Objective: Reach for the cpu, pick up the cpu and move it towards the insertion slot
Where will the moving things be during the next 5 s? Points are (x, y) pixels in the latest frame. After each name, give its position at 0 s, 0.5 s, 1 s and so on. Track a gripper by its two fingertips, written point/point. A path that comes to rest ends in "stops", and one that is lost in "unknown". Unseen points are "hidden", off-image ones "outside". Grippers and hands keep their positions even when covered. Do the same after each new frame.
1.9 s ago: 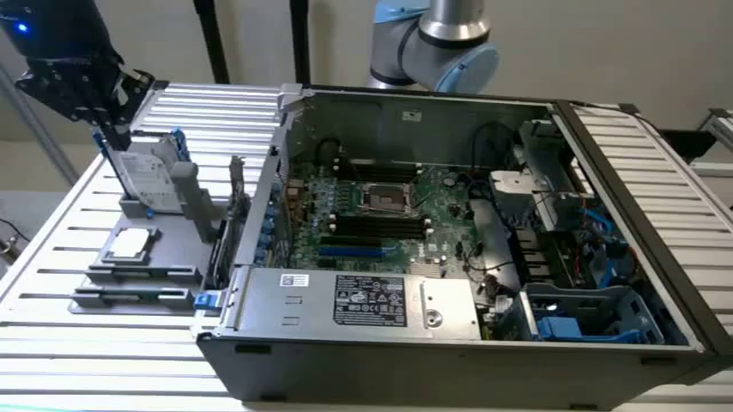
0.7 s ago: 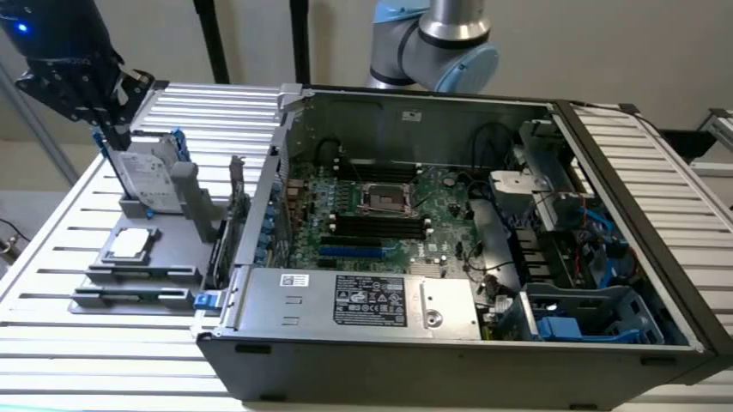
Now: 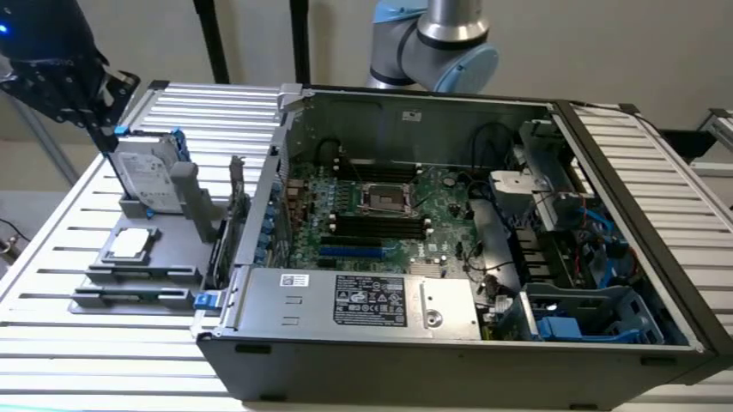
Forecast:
gripper: (110, 146)/(110, 146) (91, 149)/(90, 149) (82, 153)/(82, 153) (77, 155)/(77, 155) (78, 155)/(76, 155) (87, 155)/(66, 155) (94, 154)/(58, 153) (98, 154)/(53, 153) (101, 160)/(57, 159) (104, 166)/(60, 165) (107, 172)/(64, 171)

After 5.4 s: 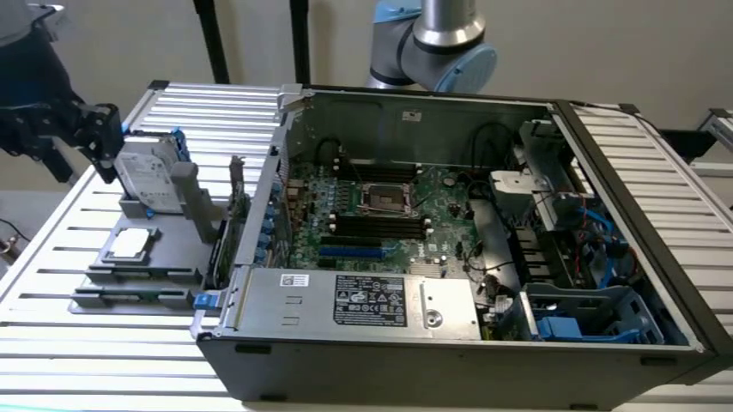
gripper: (109, 177)/(67, 176) (112, 183)/(70, 182) (115, 188)/(73, 187) (117, 194)/(76, 193) (120, 199)/(79, 198) (125, 204)/(79, 203) (128, 209)/(83, 208) (134, 214)/(90, 213) (139, 219)/(95, 218) (141, 223)/(98, 222) (143, 227)/(101, 227)

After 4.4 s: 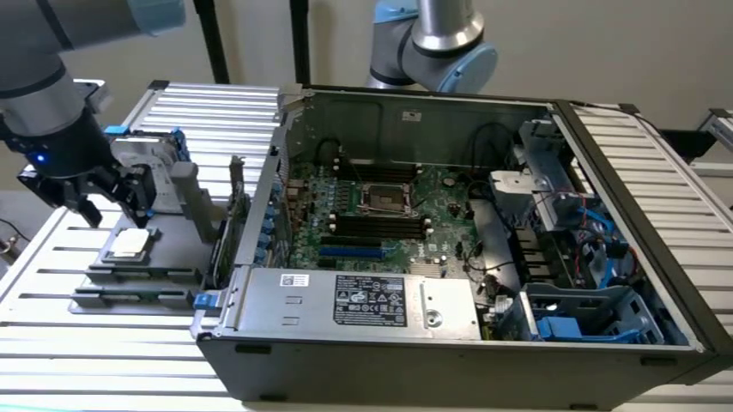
gripper: (141, 222)/(97, 222) (143, 226)/(100, 226) (145, 231)/(103, 230) (146, 234)/(105, 234) (147, 237)/(106, 237) stops

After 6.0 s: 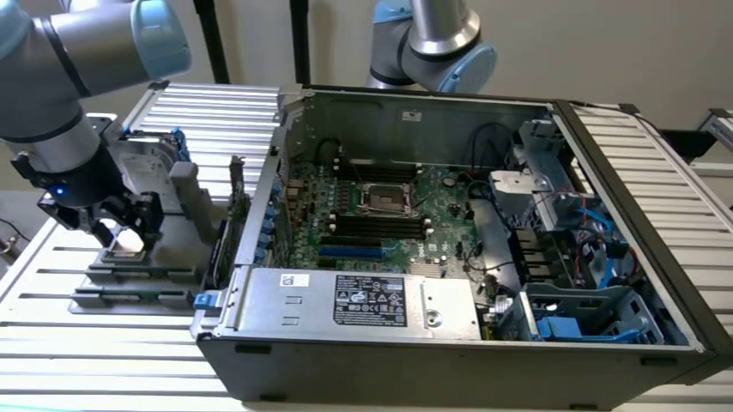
square silver CPU: (129, 243) (129, 243) (129, 243) (129, 243) (129, 243) (129, 243) (130, 243) (130, 243) (128, 239) (124, 234) (121, 229)

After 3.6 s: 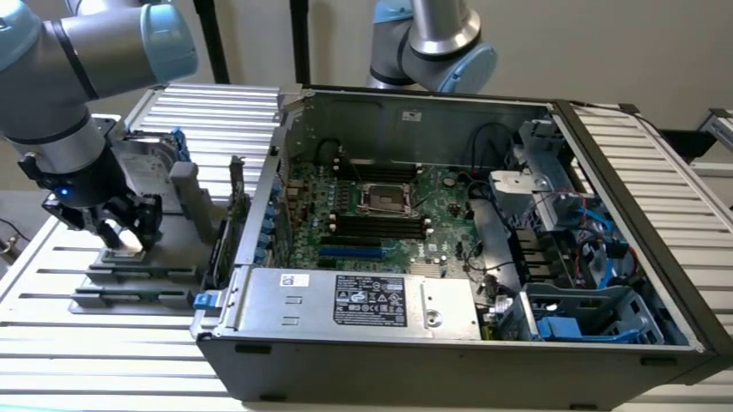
square silver CPU: (131, 243) (127, 238) (124, 233) (120, 228) (115, 220) (108, 209) (103, 198) (106, 186) (110, 173) (117, 159) (127, 145)
gripper: (146, 243)/(112, 241) (145, 243)/(113, 242) (143, 239)/(111, 238) (137, 231)/(104, 229) (131, 221)/(97, 220) (126, 211)/(90, 209) (123, 199)/(86, 198) (127, 187)/(89, 185) (135, 175)/(95, 173) (143, 161)/(102, 159) (155, 146)/(112, 144)

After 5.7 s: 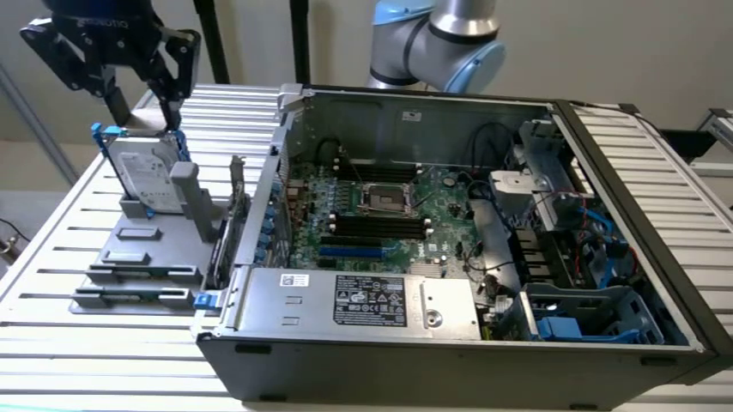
square silver CPU: (145, 122) (162, 111) (180, 102) (202, 94) (225, 94) (248, 94) (271, 95) (294, 95) (317, 98) (339, 102) (361, 105)
gripper: (175, 125)/(130, 121) (192, 113)/(146, 110) (211, 104)/(165, 101) (232, 97)/(185, 93) (253, 93)/(206, 88) (276, 93)/(229, 88) (299, 95)/(253, 91) (322, 101)/(277, 97) (344, 105)/(301, 101) (365, 108)/(323, 104) (384, 111)/(344, 107)

